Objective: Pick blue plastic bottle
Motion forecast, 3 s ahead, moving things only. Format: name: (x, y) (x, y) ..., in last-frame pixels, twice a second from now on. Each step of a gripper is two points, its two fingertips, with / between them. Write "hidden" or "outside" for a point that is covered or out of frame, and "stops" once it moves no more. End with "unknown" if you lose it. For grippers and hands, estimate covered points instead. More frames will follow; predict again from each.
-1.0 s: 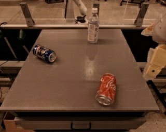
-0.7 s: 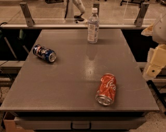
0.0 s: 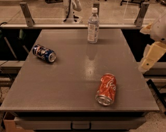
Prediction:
robot gripper: (141, 70)/(141, 31) (129, 58)/(133, 28) (115, 48)/(123, 24) (103, 40)/(112, 19) (94, 34)/(104, 17) (90, 30)/(97, 19) (91, 26)/(94, 20)

